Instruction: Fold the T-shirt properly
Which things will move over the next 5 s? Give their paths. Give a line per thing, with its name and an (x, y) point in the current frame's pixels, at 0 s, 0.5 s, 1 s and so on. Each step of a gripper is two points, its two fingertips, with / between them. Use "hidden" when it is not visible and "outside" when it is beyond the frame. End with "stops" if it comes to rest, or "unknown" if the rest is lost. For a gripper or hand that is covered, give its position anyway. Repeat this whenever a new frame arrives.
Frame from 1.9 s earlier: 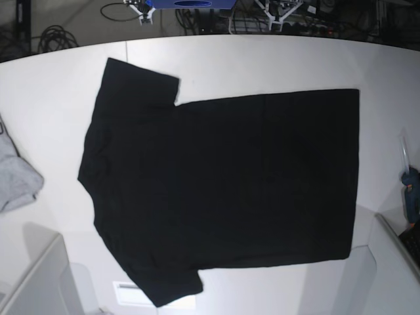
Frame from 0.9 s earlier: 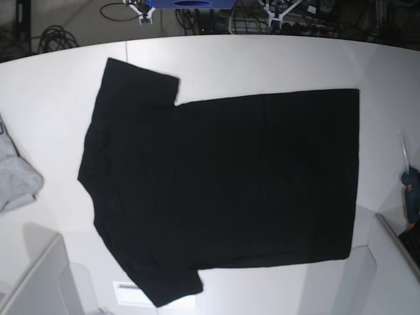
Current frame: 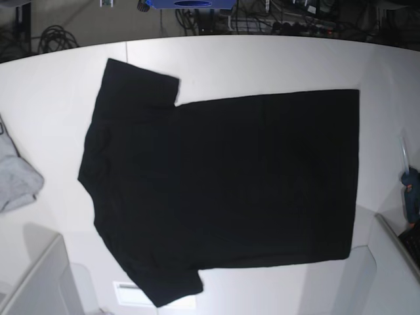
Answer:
black T-shirt: (214, 181) (214, 181) (214, 181) (214, 181) (214, 181) (214, 181) (214, 181) (214, 181) (213, 172) (213, 164) (214, 157)
robot's left gripper: outside (344, 12)/(344, 12) (378, 37)/(362, 40) (376, 51)/(358, 56) (378, 64)/(362, 71) (373, 78)/(359, 87) (363, 94)/(349, 103) (352, 104)/(342, 110) (346, 96)/(345, 96) (350, 77)/(350, 77) (351, 65)/(351, 65)
robot's right gripper: outside (83, 23)/(83, 23) (116, 82)/(100, 80) (98, 103)/(81, 97) (114, 102)/(98, 98) (108, 98)/(108, 98) (108, 98)/(108, 98) (108, 98)/(108, 98) (107, 95)/(106, 95) (100, 70)/(100, 70) (99, 59)/(99, 59)

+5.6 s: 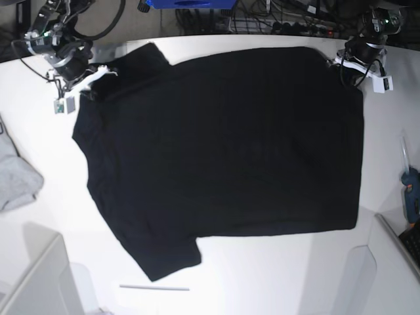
black T-shirt: (215, 148) (217, 168) (218, 177) stops
robot's left gripper: (342, 87)/(342, 87) (355, 106)/(354, 106) (359, 120)/(359, 120) (362, 134)/(361, 134) (363, 141)/(362, 141) (360, 138)/(360, 139) (364, 135)/(355, 142) (403, 132)/(388, 150) (397, 77)/(385, 93) (380, 84)/(364, 99) (374, 102)/(356, 116)
robot's right gripper: (97, 104)/(97, 104) (93, 142)/(93, 142) (103, 165)/(103, 165) (108, 184)/(108, 184) (103, 183)/(103, 183) (103, 183)/(103, 183) (112, 186)/(98, 180) (96, 185)/(81, 178) (82, 127)/(72, 115) (81, 130)/(75, 117) (80, 139)/(73, 126)

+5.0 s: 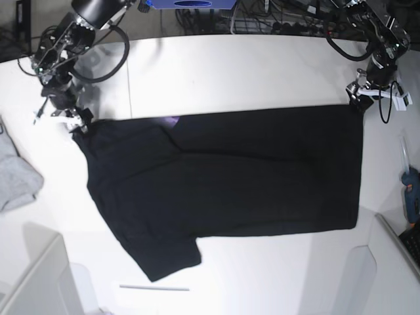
black T-shirt: (219, 180) (219, 180) (219, 180) (215, 164) (209, 136) (209, 131) (210, 125) (210, 121) stops
robot's left gripper: (374, 102)/(356, 116) (363, 113)/(346, 126) (351, 120)/(350, 121) (349, 108)/(348, 109) (352, 80)/(351, 81) (353, 70)/(352, 70) (353, 65)/(352, 66) (365, 65)/(345, 69) (405, 62)/(382, 72) outside outside
robot's right gripper: (80, 139)/(73, 126) (86, 140)/(80, 127) (84, 135)/(83, 133) (71, 121)/(70, 120) (62, 90)/(62, 89) (68, 70)/(67, 69) (67, 71)/(66, 70) (67, 72)/(61, 64) (38, 71)/(33, 62) (18, 112)/(11, 103) (70, 180)/(57, 177)

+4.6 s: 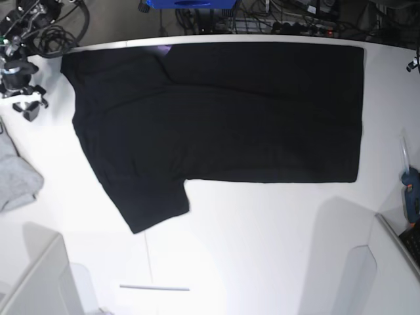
robot's left gripper: outside (419, 99)/(419, 99) outside/(419, 99) outside/(414, 101) outside/(415, 106) outside/(416, 110) outside/(416, 109) (415, 119)/(404, 124) (400, 160)/(381, 172) (367, 178)/(347, 187) (363, 182)/(344, 192)
robot's right gripper: (26, 121)/(17, 113) (78, 187)/(65, 184) (105, 223)/(89, 218) (120, 221)/(104, 218) (119, 225)/(103, 221) (126, 217)/(110, 215) (131, 219)/(114, 216) (127, 216)/(126, 216) stops

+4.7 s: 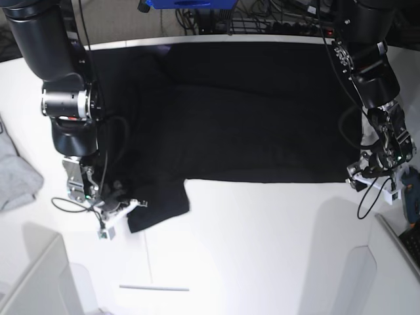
black T-shirt: (210, 121) (210, 121) (209, 120) (208, 118) (207, 117) (205, 104) (209, 94) (211, 92) (213, 90) stops
robot's left gripper: (370, 178)/(350, 187) (355, 183)/(340, 189) (347, 185)/(346, 185) (349, 187)/(348, 187) (363, 156)/(362, 156) (350, 129)/(349, 129) (360, 108)/(359, 108) (368, 111)/(367, 111) (367, 101)/(366, 101) (364, 94)/(363, 94) (362, 93)/(361, 93)
robot's right gripper: (128, 216)/(127, 216) (128, 216)/(127, 216) (127, 227)/(126, 227) (121, 222)/(120, 222) (103, 215)/(102, 215) (84, 187)/(83, 187) (87, 155)/(86, 155) (95, 130)/(94, 130) (89, 114)/(88, 114) (82, 102)/(81, 102) (83, 101)/(82, 101)

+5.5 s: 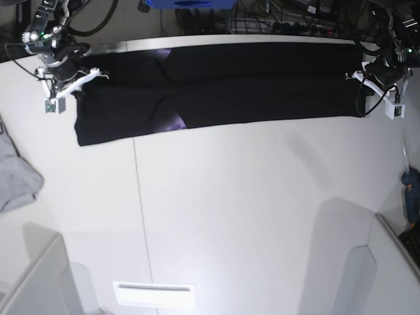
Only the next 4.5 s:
black T-shirt: (214, 89) (214, 89) (214, 89) (214, 93) (213, 104) (212, 114) (212, 114) (212, 113) (210, 111) (206, 111)
robot's left gripper: (363, 93)/(362, 93) (377, 91)/(350, 93) (353, 92)/(353, 92) (345, 97)/(345, 97) (342, 117)/(342, 117) (378, 115)/(371, 117) (371, 104)/(347, 117) (352, 114)/(352, 114) (353, 118)/(353, 118) (305, 124)/(304, 124)
robot's right gripper: (83, 102)/(82, 102) (88, 104)/(74, 102) (87, 120)/(87, 120) (92, 123)/(92, 123) (88, 137)/(88, 137) (85, 141)/(85, 141) (87, 143)/(87, 143) (88, 141)/(88, 141) (88, 141)/(88, 141) (91, 138)/(91, 138)

